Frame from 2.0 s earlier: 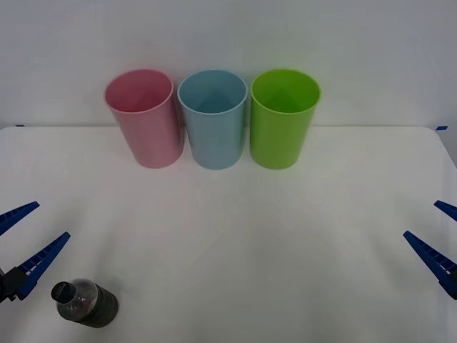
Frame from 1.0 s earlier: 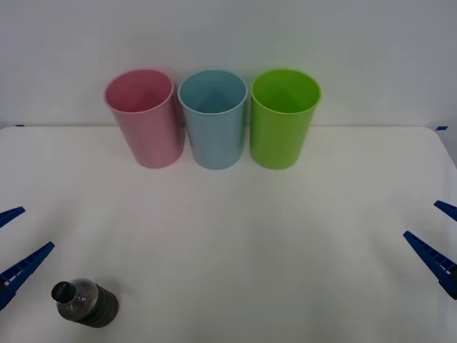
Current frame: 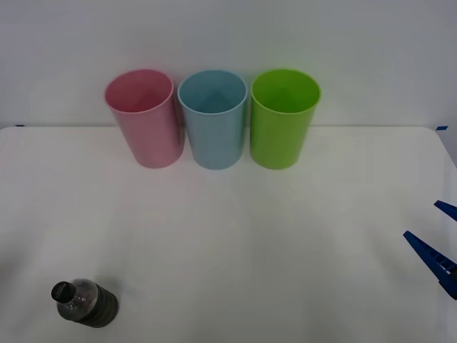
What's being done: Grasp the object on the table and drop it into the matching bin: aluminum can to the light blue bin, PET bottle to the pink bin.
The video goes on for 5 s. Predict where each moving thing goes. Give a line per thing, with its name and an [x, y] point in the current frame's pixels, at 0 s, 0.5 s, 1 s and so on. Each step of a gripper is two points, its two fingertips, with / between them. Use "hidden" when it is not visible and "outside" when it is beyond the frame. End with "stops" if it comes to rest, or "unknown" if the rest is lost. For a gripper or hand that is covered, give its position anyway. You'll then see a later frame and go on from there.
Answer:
PET bottle with dark label: [86, 303] [86, 303] [86, 303] [86, 303] [86, 303] [86, 303] [86, 303] [86, 298] [76, 297] [53, 289] [41, 252]
left gripper: outside outside outside [62, 278]/[65, 336] [78, 272]/[85, 326] [91, 270]/[98, 324] [102, 271]/[109, 324] [101, 285]/[105, 314] [90, 284]/[96, 307] [68, 277]/[78, 296] [56, 240]/[69, 255]

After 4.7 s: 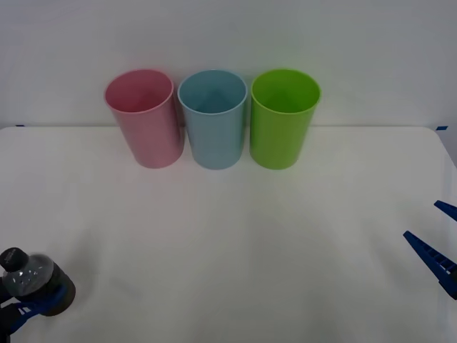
PET bottle with dark label: [38, 283] [43, 226] [49, 145] [59, 79] [82, 54] [108, 39] hidden hidden hidden hidden hidden
left gripper: [54, 272]/[66, 289] [57, 213]/[72, 226] [62, 135]/[79, 144] [70, 71]/[88, 78] [88, 47]/[107, 53] [109, 33]/[129, 37] [114, 30]/[141, 34] [110, 32]/[147, 36] [104, 38]/[146, 41] [74, 65]/[115, 72] [39, 113]/[78, 129]

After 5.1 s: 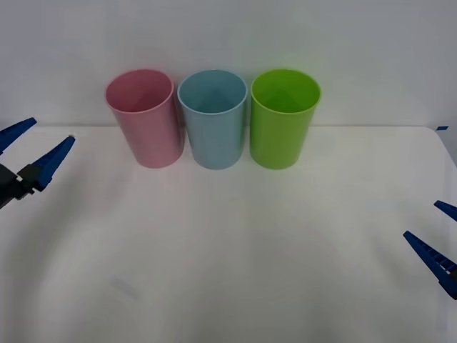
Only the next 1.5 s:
left gripper: [34, 119]/[73, 137] [15, 165]/[38, 191] [0, 204]/[13, 237] [0, 219]/[16, 254]

